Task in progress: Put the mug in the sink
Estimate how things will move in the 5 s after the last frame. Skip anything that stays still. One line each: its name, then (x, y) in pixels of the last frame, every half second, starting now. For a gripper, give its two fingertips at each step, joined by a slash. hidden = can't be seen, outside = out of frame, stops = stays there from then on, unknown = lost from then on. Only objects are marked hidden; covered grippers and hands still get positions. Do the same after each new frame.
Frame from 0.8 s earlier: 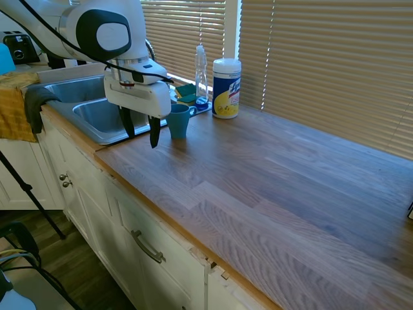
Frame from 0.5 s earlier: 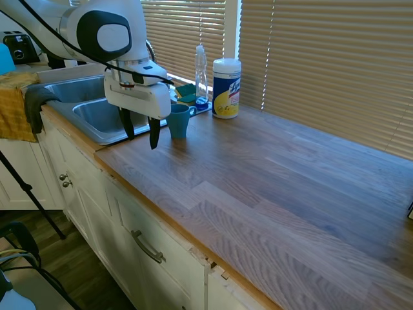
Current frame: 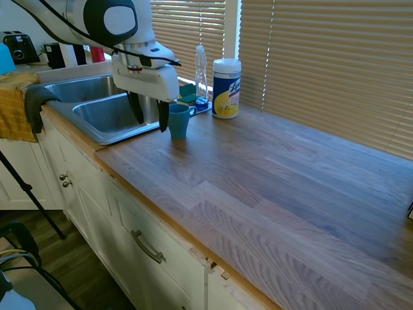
teal mug: (179, 121) (179, 121) (179, 121) (179, 121) (179, 121) (177, 120) (169, 112) (157, 97) (145, 88) (142, 102) (148, 128)
gripper: (166, 127)/(145, 120) (172, 105)/(153, 100) (174, 111)/(157, 106) (179, 125)/(163, 119) (176, 125)/(163, 119) (173, 124)/(167, 121) (171, 120)/(170, 119) (156, 101)/(156, 101) (140, 92)/(139, 92) (137, 104)/(136, 104) (146, 131)/(145, 131)

